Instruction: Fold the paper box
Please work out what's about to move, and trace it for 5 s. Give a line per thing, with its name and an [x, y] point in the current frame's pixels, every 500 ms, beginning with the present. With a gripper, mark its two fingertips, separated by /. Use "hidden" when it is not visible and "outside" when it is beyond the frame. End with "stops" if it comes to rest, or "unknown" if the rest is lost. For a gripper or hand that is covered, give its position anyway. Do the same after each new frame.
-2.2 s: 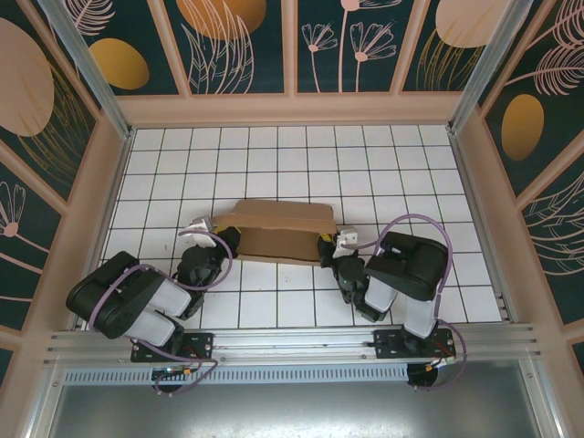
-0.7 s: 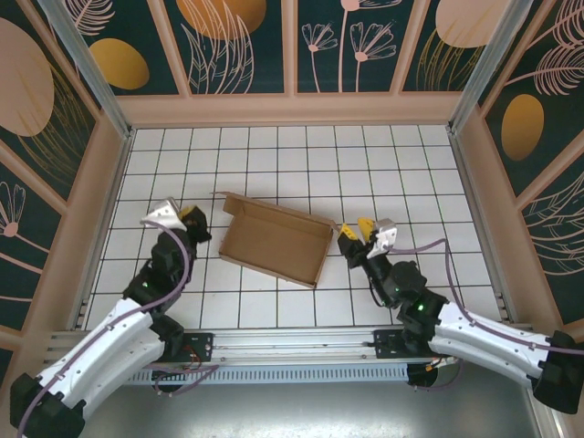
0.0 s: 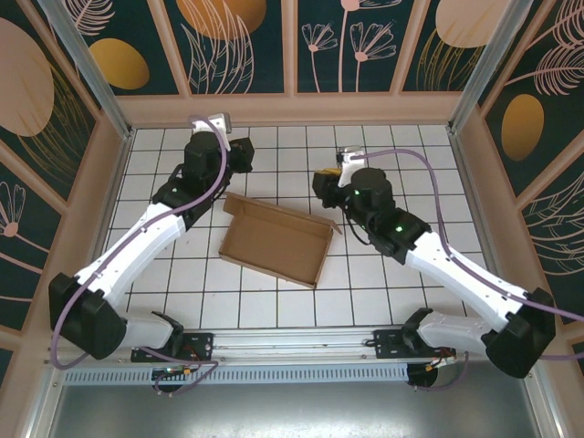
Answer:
brown cardboard box: [276, 240] [277, 245] [276, 246] [278, 244] [280, 242] [281, 240] [281, 240] [281, 238] [280, 233] [279, 229] [277, 226]
robot's left gripper: [242, 141]/[247, 140] [247, 190]/[251, 189] [245, 221]/[250, 219] [252, 229]/[252, 229] [254, 231]/[254, 231] [249, 209]/[259, 207] [230, 217]/[244, 213] [234, 221]/[243, 219] [234, 217]/[239, 215] [233, 214]/[235, 212] [232, 211]/[233, 210]
robot's right gripper: [317, 173]/[325, 172] [298, 216]/[305, 214] [304, 238]/[317, 234] [323, 239]/[323, 239] [320, 249]/[321, 249] [334, 215]/[342, 215] [330, 235]/[347, 238] [327, 237]/[344, 244] [324, 232]/[337, 242] [319, 226]/[331, 238] [314, 221]/[324, 234]

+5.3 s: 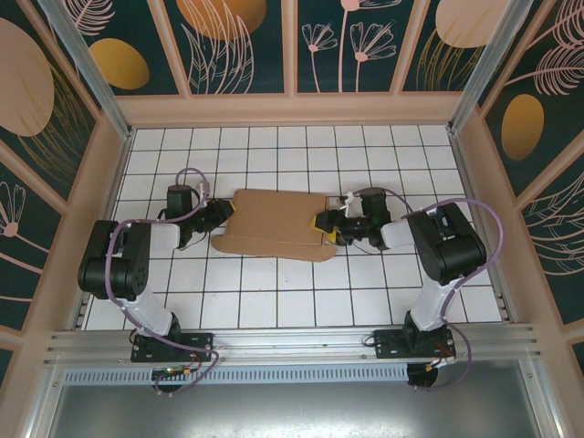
brown cardboard box: [276, 224] [277, 222] [278, 220] [278, 218] [278, 215] [278, 212] [277, 215] [276, 216] [276, 219] [276, 221] [274, 211]
robot's left gripper: [230, 211]/[233, 209] [211, 196]/[220, 188] [249, 238]/[258, 222] [253, 232]/[260, 218] [257, 226]/[262, 214] [248, 191]/[261, 189] [248, 219]/[259, 232] [256, 217]/[262, 234] [265, 222]/[265, 242] [267, 227]/[266, 247] [262, 214]/[264, 235]

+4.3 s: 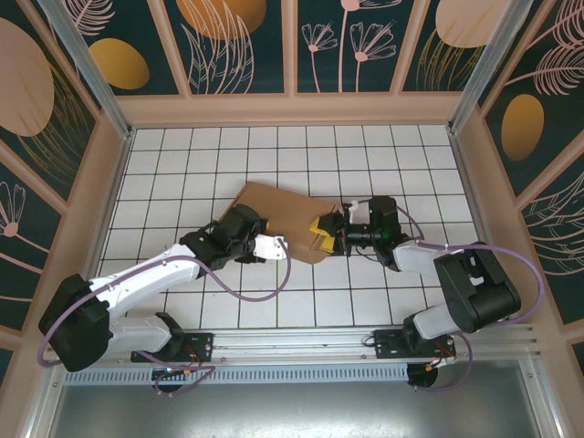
brown cardboard box: [276, 222] [276, 219] [272, 199] [273, 208] [277, 226] [282, 237] [285, 233] [287, 226] [283, 226] [280, 225] [278, 224]
robot's left gripper: [267, 228]/[266, 247] [265, 221]/[265, 244] [258, 200]/[261, 214] [251, 201]/[252, 213] [263, 225]/[265, 240] [274, 227]/[276, 241] [285, 221]/[289, 241] [286, 206]/[293, 233] [289, 199]/[298, 227] [291, 192]/[304, 223] [242, 160]/[269, 186]
robot's right gripper: [310, 228]/[313, 239] [311, 225]/[313, 237] [311, 212]/[311, 223] [319, 205]/[319, 221] [347, 194]/[360, 204] [338, 222]/[347, 231] [338, 230]/[348, 239] [339, 224]/[352, 235] [339, 223]/[352, 233] [340, 221]/[354, 231] [354, 187]/[369, 182]

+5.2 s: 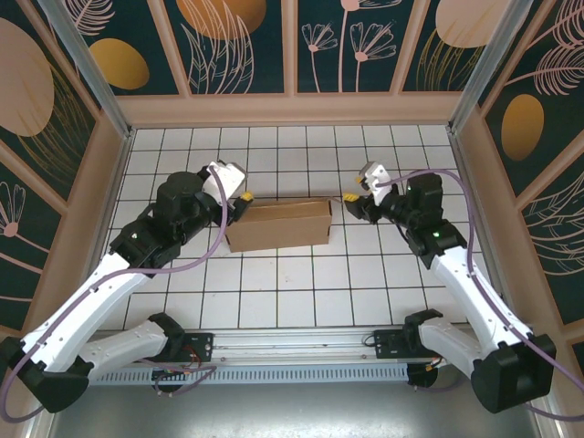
brown cardboard box: [278, 224] [278, 224] [278, 224] [284, 224] [290, 223] [296, 222] [301, 218] [303, 217] stops
robot's left gripper: [224, 173]/[247, 191] [203, 207]/[217, 224] [206, 209]/[215, 220] [212, 211]/[215, 215] [218, 211]/[219, 212] [236, 202]/[237, 203] [241, 198]/[243, 200] [243, 187]/[255, 199] [232, 190]/[243, 202] [242, 195]/[243, 197] [244, 194]/[245, 195]
robot's right gripper: [344, 194]/[356, 181] [333, 195]/[340, 179] [328, 190]/[334, 177] [330, 190]/[336, 177] [330, 200]/[337, 185] [336, 196]/[343, 181] [350, 175]/[354, 173] [349, 175]/[358, 168] [344, 173]/[351, 163] [350, 170]/[356, 163] [357, 188]/[366, 175]

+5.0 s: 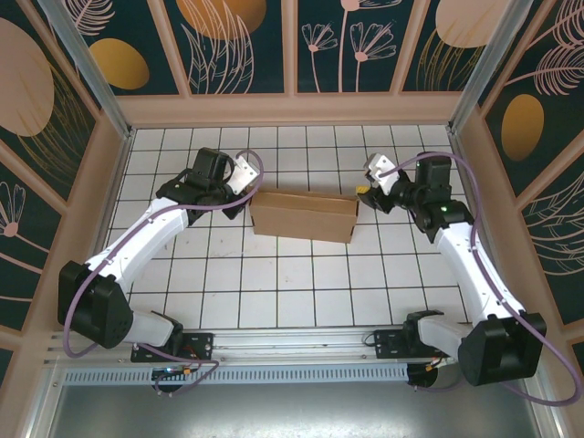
brown cardboard box: [304, 214] [304, 212] [305, 211] [304, 207] [303, 202] [306, 199] [307, 200] [306, 203] [306, 206] stops
robot's left gripper: [244, 194]/[245, 195] [245, 190]/[246, 191] [247, 189]/[247, 189] [247, 189]/[247, 189] [248, 187]/[249, 187] [251, 183]/[252, 183] [253, 190]/[254, 190] [253, 192]/[254, 192] [252, 199]/[252, 199] [241, 202]/[255, 202] [242, 198]/[255, 199]
robot's right gripper: [357, 187]/[365, 176] [360, 205]/[368, 191] [361, 204]/[367, 194] [363, 205]/[363, 203] [360, 198]/[360, 198] [356, 184]/[356, 184] [357, 181]/[358, 181] [360, 186]/[360, 185] [359, 195]/[360, 195] stops

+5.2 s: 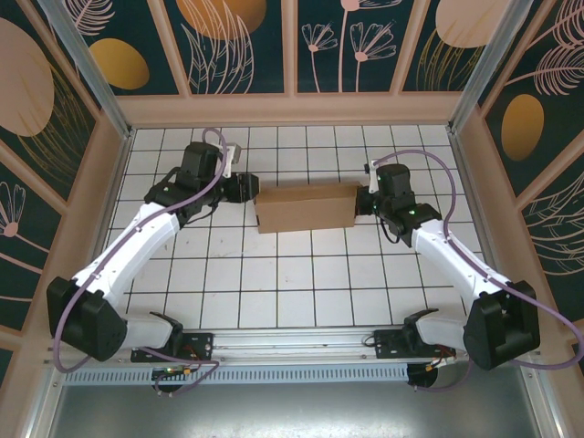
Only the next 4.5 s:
brown cardboard box: [306, 207] [306, 206] [305, 206] [305, 206] [304, 210] [300, 217] [296, 223] [291, 205] [288, 192] [288, 192]
robot's left gripper: [241, 183]/[256, 184] [246, 198]/[257, 197] [245, 197]/[256, 195] [246, 196]/[257, 195] [242, 212]/[252, 211] [239, 231]/[252, 229] [242, 234]/[254, 231] [245, 203]/[253, 200] [227, 186]/[254, 180] [165, 189]/[201, 186]
robot's right gripper: [360, 193]/[361, 193] [359, 192]/[360, 192] [347, 191]/[360, 188] [352, 193]/[360, 193] [351, 211]/[358, 212] [344, 234]/[355, 234] [345, 239]/[356, 240] [336, 200]/[343, 202] [331, 186]/[355, 191] [355, 168]/[390, 165]

